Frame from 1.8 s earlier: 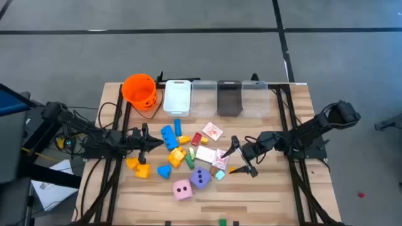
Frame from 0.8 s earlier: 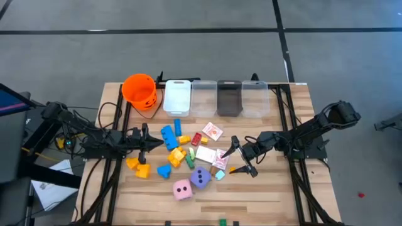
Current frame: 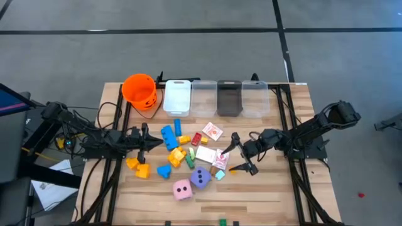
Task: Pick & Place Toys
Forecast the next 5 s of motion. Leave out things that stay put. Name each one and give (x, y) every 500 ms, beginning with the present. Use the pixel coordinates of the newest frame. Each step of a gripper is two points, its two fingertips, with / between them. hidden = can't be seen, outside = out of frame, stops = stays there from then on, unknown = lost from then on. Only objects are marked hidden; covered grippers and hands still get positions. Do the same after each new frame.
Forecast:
small blue block: (165, 171) (165, 171) (165, 171) (165, 171) (165, 171) (165, 171) (165, 171) (166, 171) (168, 171) (169, 172) (169, 155)
robot's left gripper: (163, 141)/(163, 142) (161, 139)/(161, 139) (166, 147)/(165, 151) (174, 153)/(168, 166) (176, 163)/(169, 177) (167, 162)/(165, 174) (160, 167)/(161, 179) (163, 165)/(165, 176) (167, 167)/(169, 178) (170, 168)/(171, 177) (174, 158)/(175, 168)
robot's right gripper: (229, 169)/(221, 154) (232, 167)/(223, 151) (232, 169)/(224, 154) (228, 168)/(218, 154) (209, 179)/(204, 163) (201, 179)/(198, 164) (199, 182)/(196, 166) (200, 183)/(197, 167) (200, 183)/(198, 167) (200, 184)/(198, 168) (197, 183)/(194, 167)

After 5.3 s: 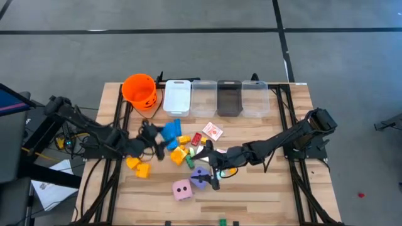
small blue block: (168, 131) (166, 93) (175, 92) (174, 98) (173, 102) stops
robot's left gripper: (169, 125)/(174, 134) (166, 90)/(175, 95) (174, 88)/(182, 93) (184, 103)/(188, 111) (190, 150)/(187, 162) (172, 152)/(175, 163) (149, 169)/(156, 175) (134, 171)/(143, 176) (136, 170)/(146, 175) (137, 169)/(147, 173) (144, 169)/(152, 173)
robot's right gripper: (191, 177)/(189, 159) (189, 176)/(187, 158) (189, 176)/(188, 158) (191, 178)/(190, 160) (210, 181)/(214, 164) (206, 176)/(211, 161) stops

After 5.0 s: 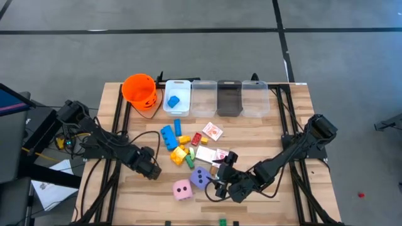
robot's left gripper: (144, 169)/(152, 173) (154, 171)/(158, 175) (160, 162)/(160, 162) (171, 171)/(172, 176) (181, 184)/(173, 197) (170, 170)/(169, 184) (163, 178)/(164, 191) (159, 175)/(162, 187) (158, 173)/(161, 185) (156, 167)/(161, 178) (158, 170)/(163, 181)
robot's right gripper: (207, 176)/(212, 161) (207, 176)/(212, 161) (206, 175)/(212, 160) (206, 175)/(212, 160) (204, 170)/(211, 156) (203, 167)/(210, 153) stops

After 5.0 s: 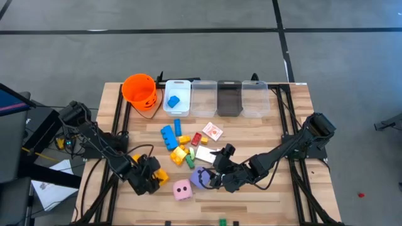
yellow block: (161, 178) (161, 181) (162, 182) (162, 183) (162, 180) (160, 173) (160, 165) (161, 156) (167, 131) (175, 94) (175, 94)
robot's left gripper: (158, 170)/(163, 181) (159, 177)/(163, 187) (160, 177)/(165, 191) (159, 175)/(165, 189) (158, 171)/(163, 184) (156, 163)/(161, 174) (157, 161)/(162, 170) (162, 157)/(166, 168) (162, 120)/(171, 128) (173, 87)/(181, 94) (171, 83)/(180, 90)

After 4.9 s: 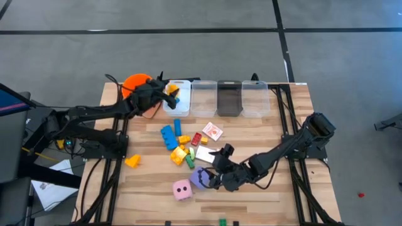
small blue block: (173, 102) (174, 94) stops
yellow block: (173, 90) (182, 107) stops
robot's left gripper: (170, 82)/(179, 90) (180, 96)/(186, 104) (186, 139)/(181, 151) (177, 135)/(172, 146) (171, 132)/(165, 142) (175, 132)/(167, 140) (173, 132)/(164, 140) (179, 131)/(172, 141) (176, 129)/(169, 140) (176, 131)/(167, 142) (173, 137)/(162, 148)

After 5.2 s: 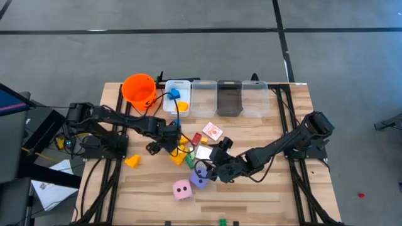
large blue block: (171, 139) (172, 138) (172, 138) (172, 138) (172, 138) (171, 138) (171, 138) (172, 136) (173, 135) (174, 132) (175, 129)
robot's left gripper: (174, 135)/(163, 147) (175, 132)/(164, 143) (175, 133)/(164, 144) (176, 132)/(165, 143) (174, 133)/(163, 143) (176, 137)/(167, 150) (171, 135)/(162, 147) (170, 134)/(160, 146) (172, 129)/(164, 141) (170, 131)/(165, 139) (171, 123)/(166, 132)

